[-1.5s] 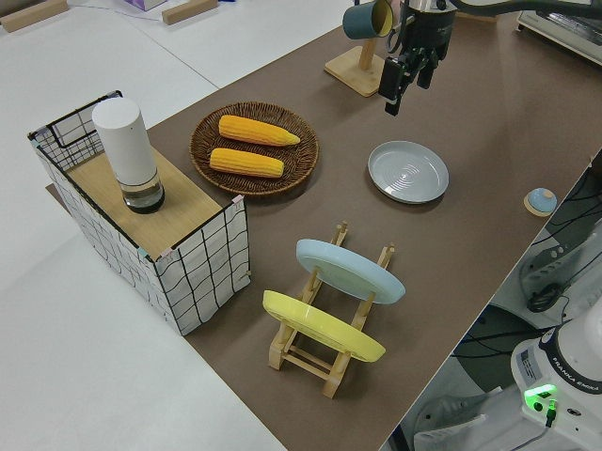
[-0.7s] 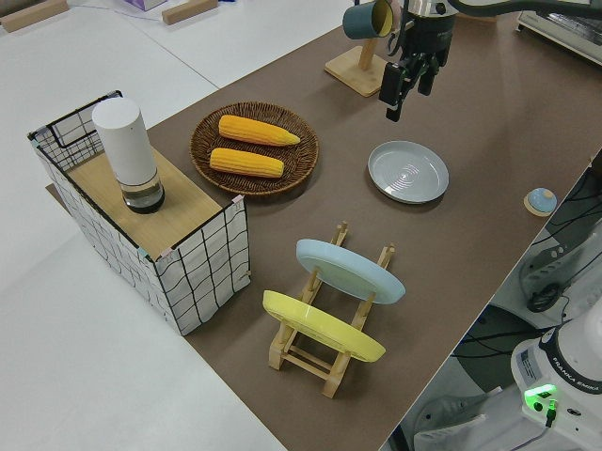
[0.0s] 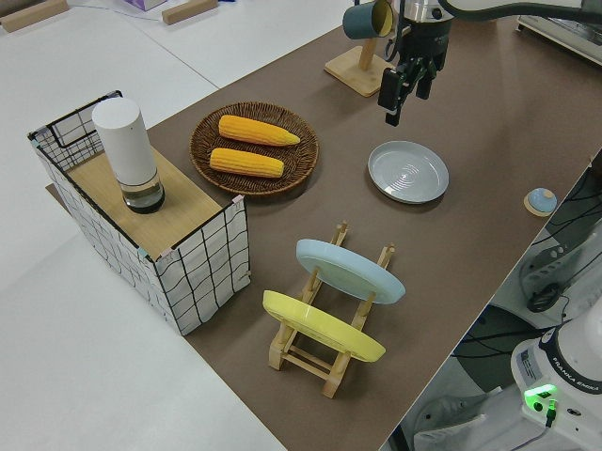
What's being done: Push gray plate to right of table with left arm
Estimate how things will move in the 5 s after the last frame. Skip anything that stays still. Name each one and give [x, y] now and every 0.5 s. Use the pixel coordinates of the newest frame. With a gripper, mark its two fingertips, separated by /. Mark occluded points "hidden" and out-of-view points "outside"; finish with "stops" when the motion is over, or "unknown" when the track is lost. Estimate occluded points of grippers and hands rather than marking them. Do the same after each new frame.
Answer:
black robot gripper: [392, 124]/[421, 97] [389, 139]/[417, 112] [386, 155]/[413, 128] [382, 171]/[409, 143] [381, 188]/[405, 160] [380, 202]/[403, 175] [383, 205]/[407, 178] [387, 208]/[411, 182] [390, 205]/[408, 185] [393, 200]/[404, 188] [398, 194]/[402, 189]

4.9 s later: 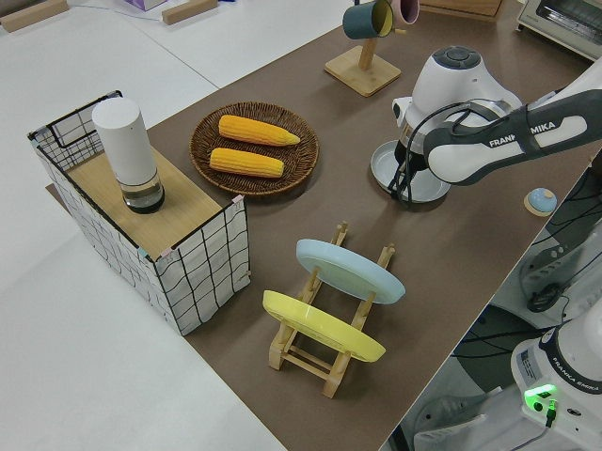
gray plate: [411, 171] [429, 157] [446, 143] [465, 128] [483, 112] [493, 103] [496, 98] [499, 94] stops
black robot gripper: [395, 196]/[400, 191] [415, 182]/[420, 177] [436, 167]/[440, 163] [456, 151]/[460, 147] [477, 135]/[481, 130] [487, 128]/[494, 119] [489, 129]/[501, 113] [491, 130]/[509, 106] [489, 112]/[509, 87] [486, 90]/[506, 64] [483, 68]/[504, 42]

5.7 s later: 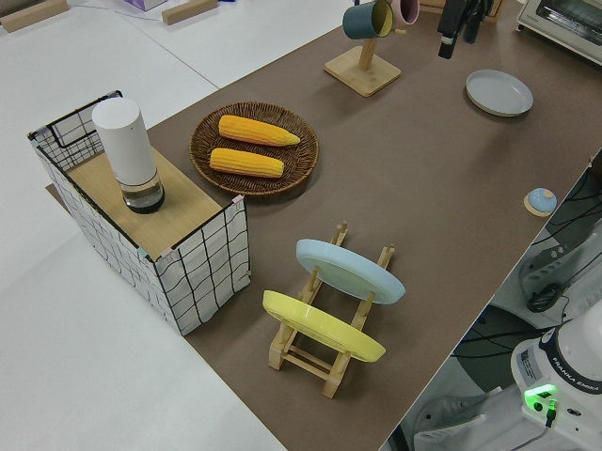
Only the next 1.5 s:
black robot gripper: [445, 57]/[468, 42] [405, 76]/[437, 59] [388, 95]/[422, 75] [383, 115]/[415, 92]

